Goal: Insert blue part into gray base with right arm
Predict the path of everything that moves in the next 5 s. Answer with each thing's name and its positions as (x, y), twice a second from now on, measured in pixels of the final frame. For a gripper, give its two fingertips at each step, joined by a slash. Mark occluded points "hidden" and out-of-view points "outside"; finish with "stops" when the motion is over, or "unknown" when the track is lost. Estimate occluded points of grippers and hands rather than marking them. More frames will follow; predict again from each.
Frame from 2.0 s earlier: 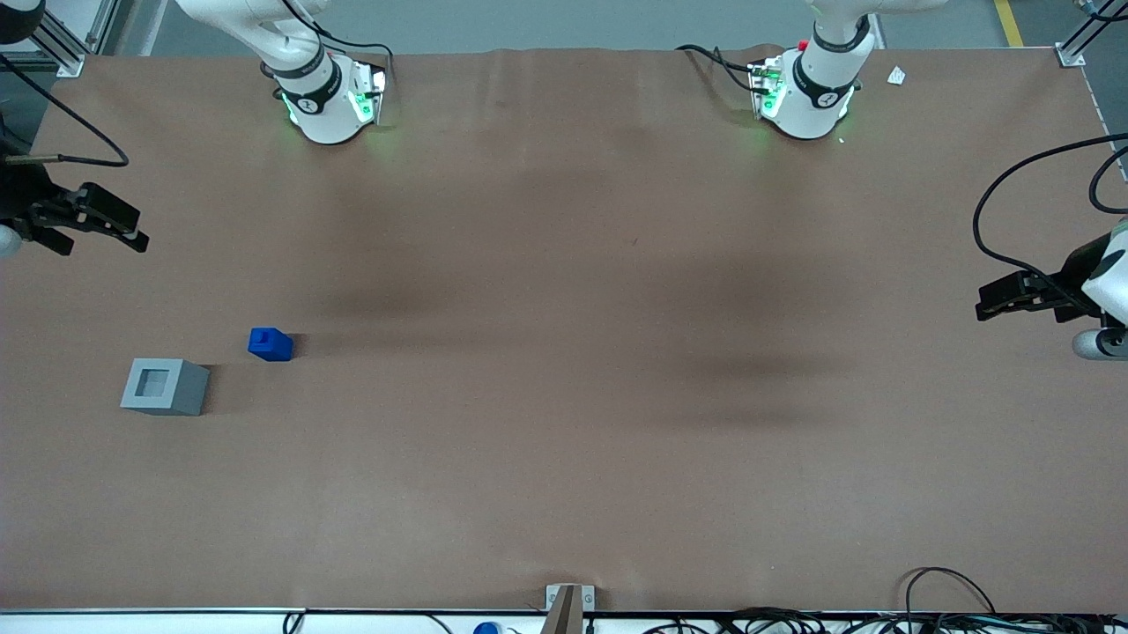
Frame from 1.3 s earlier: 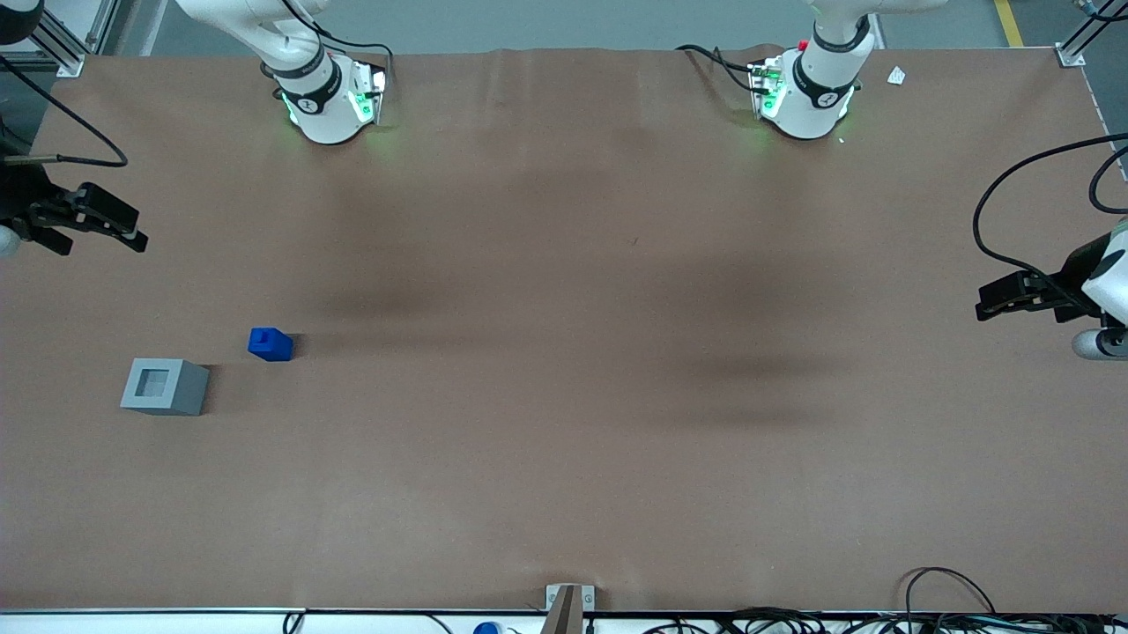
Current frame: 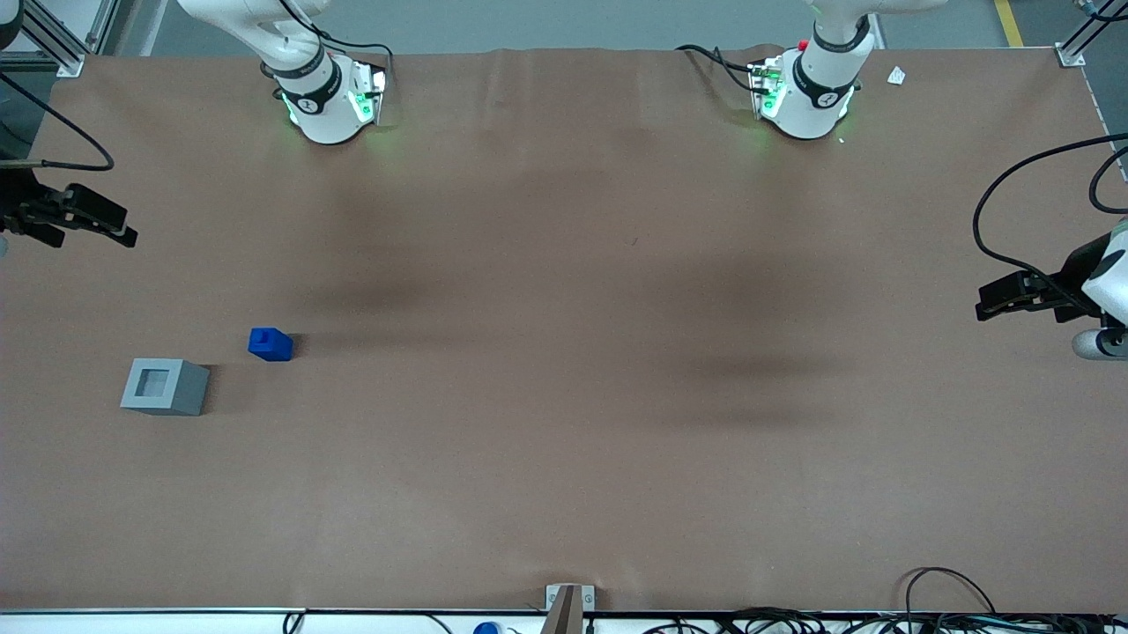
gripper: (67, 241)/(133, 241) (68, 237)/(134, 237) (63, 234)/(127, 235) (71, 259)/(134, 262) (99, 297)/(160, 298) (135, 329)/(190, 331) (194, 356)/(244, 359) (199, 356)/(248, 358) (211, 355)/(259, 357) (229, 349)/(276, 349) (240, 340)/(286, 340)

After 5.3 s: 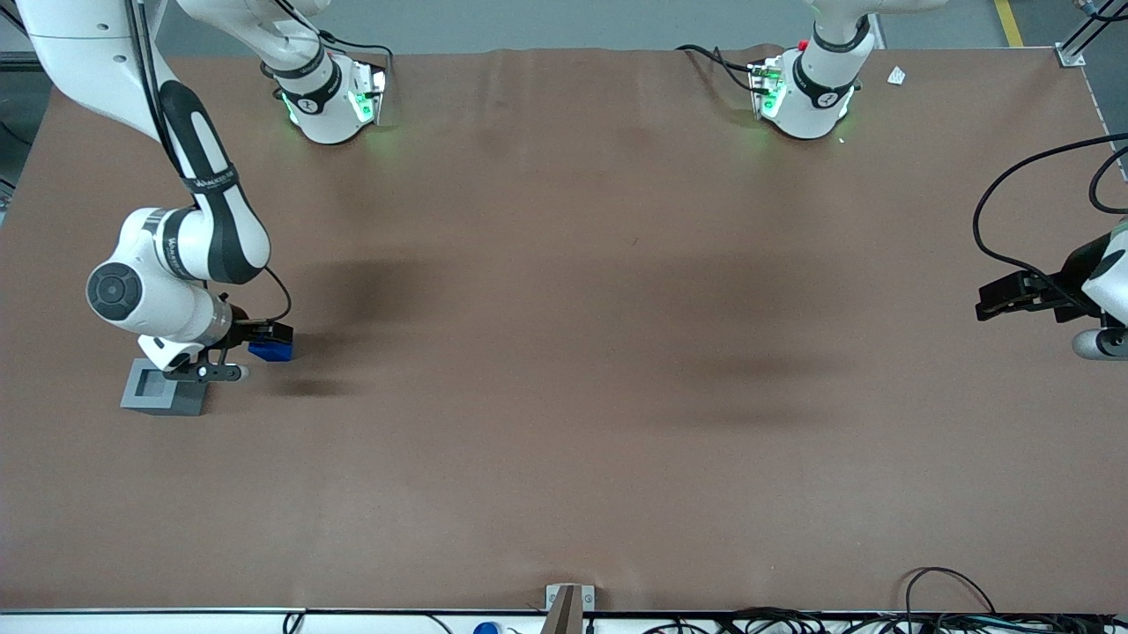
blue part: (270, 343) (270, 344) (271, 345) (270, 345) (227, 353) (184, 362) (149, 368) (145, 371) stops
gripper: (242, 339)/(287, 340) (245, 339)/(286, 340) (258, 340)/(282, 341) (254, 338)/(278, 340) (218, 343)/(243, 346) (147, 355)/(174, 358) (130, 363)/(157, 365) (127, 367)/(153, 368) (119, 372)/(146, 373) stops

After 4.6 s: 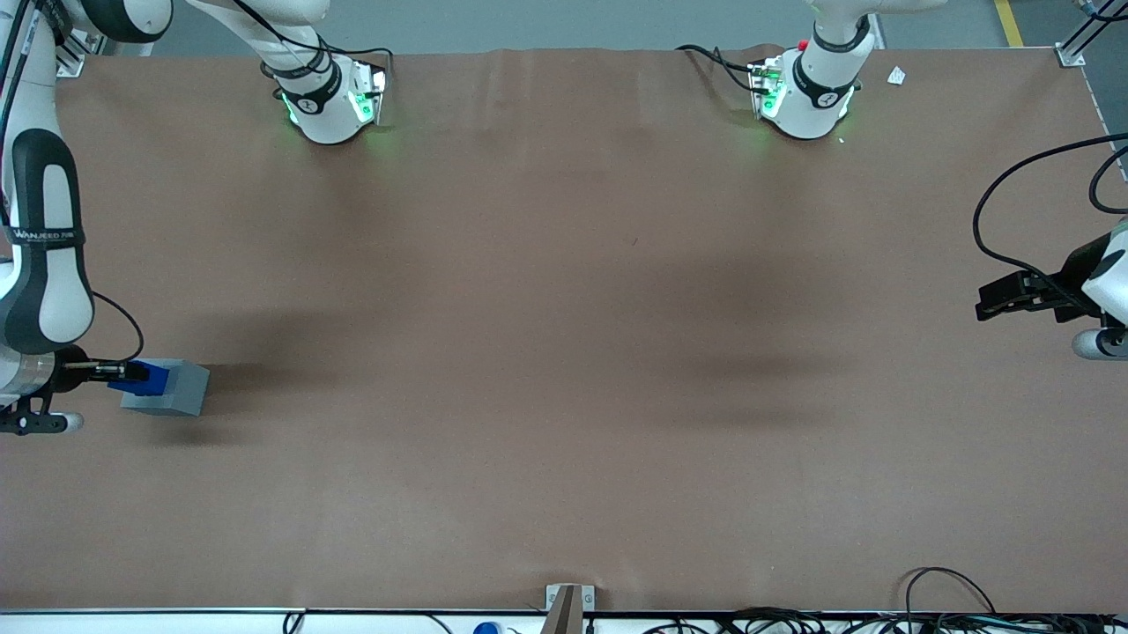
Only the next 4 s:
gripper: (119, 374)/(146, 374) (119, 375)/(145, 375) (121, 374)/(147, 375) (110, 380)/(149, 381) (95, 384)/(145, 384) (48, 355)/(105, 352) (36, 321)/(101, 325) (56, 246)/(127, 248) (90, 190)/(159, 188)

